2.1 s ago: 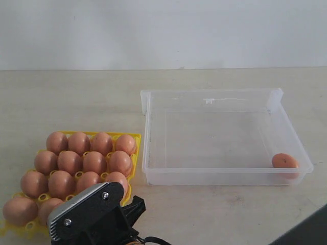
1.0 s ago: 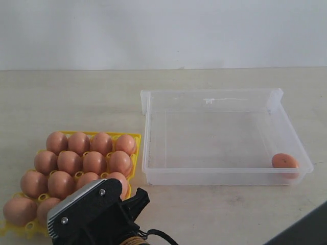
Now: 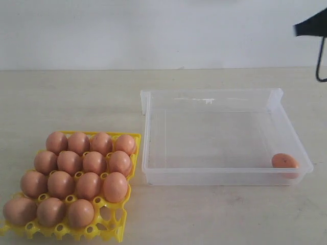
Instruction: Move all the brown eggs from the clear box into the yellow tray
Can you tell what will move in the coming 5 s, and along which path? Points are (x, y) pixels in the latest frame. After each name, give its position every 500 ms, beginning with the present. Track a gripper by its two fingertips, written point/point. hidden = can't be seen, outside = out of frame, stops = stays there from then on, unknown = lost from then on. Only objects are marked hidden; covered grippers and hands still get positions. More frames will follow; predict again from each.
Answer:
brown egg: (286, 165) (286, 165) (286, 165) (286, 165) (286, 165) (286, 165) (286, 167) (294, 172) (297, 170) stops
clear plastic box: (222, 138) (222, 138) (222, 138) (222, 138) (222, 138) (222, 138) (222, 139) (242, 133) (245, 131) stops
robot's right gripper: outside outside (293, 118)/(293, 118) (262, 143)/(271, 130) (261, 152)/(274, 130) (267, 165)/(281, 143) (268, 173)/(281, 152) (275, 170)/(285, 155) (282, 138)/(291, 130) (294, 154)/(311, 144) (288, 159)/(306, 150)

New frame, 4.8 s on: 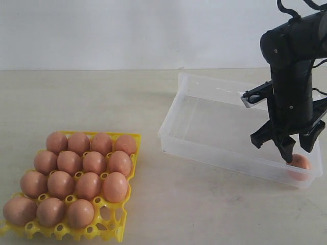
brown egg: (298, 167) (298, 167) (298, 170) (295, 180) (293, 182) (250, 106) (221, 55) hidden hidden hidden hidden
clear plastic box: (245, 130) (245, 130) (245, 131) (244, 135) (243, 138) stops
robot's right gripper: (289, 159)/(307, 149) (287, 159)/(306, 150) (285, 171)/(303, 163) (279, 181)/(299, 174) (277, 185)/(297, 179) (254, 139)/(274, 135) outside (52, 213)/(79, 192) (85, 214)/(108, 197) (86, 219)/(111, 198) (66, 183)/(102, 160)

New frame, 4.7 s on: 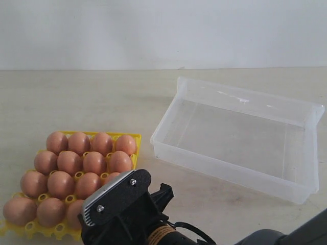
robot's right gripper: (82, 220)/(113, 195) (143, 61)/(146, 60) outside outside outside outside outside outside outside outside outside

